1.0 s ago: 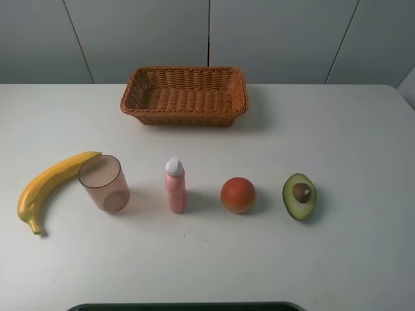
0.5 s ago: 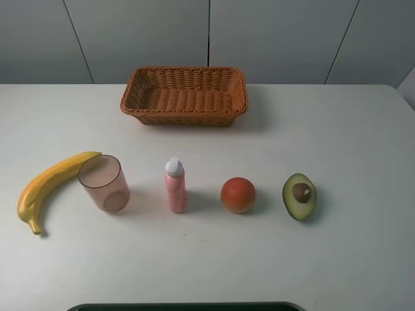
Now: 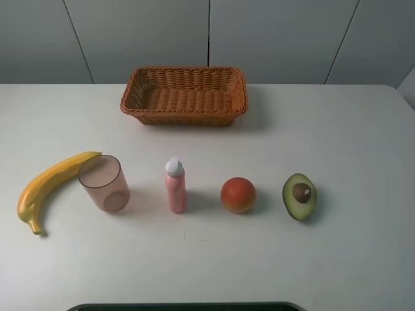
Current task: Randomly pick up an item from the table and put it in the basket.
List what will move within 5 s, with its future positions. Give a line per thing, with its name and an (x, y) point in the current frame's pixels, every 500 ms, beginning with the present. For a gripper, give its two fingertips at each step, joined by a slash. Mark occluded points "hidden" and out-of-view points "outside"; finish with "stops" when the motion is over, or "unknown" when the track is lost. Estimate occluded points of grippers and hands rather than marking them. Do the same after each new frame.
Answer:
halved avocado: (300, 196) (300, 196) (300, 196) (300, 196) (300, 196) (300, 196) (300, 196) (302, 197) (301, 140) (274, 51) (222, 42)
black robot gripper: outside outside outside outside (359, 116)/(396, 115) (300, 161)/(350, 160) (284, 189)/(333, 190) (282, 202)/(321, 203) (281, 146)/(315, 146) (254, 56)/(288, 54) (205, 45)/(233, 41)

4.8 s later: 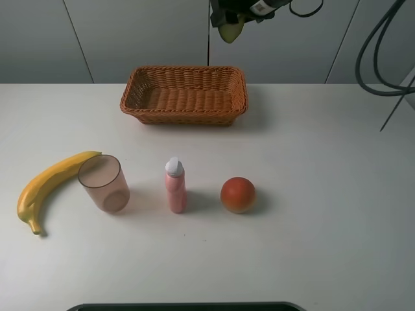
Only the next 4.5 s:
halved avocado: (231, 23) (203, 79) (199, 80) (199, 86) (201, 96) (203, 100) stops
black robot gripper: (213, 27)/(243, 23) (187, 82)/(214, 77) (184, 72)/(218, 64) outside outside outside outside outside outside outside

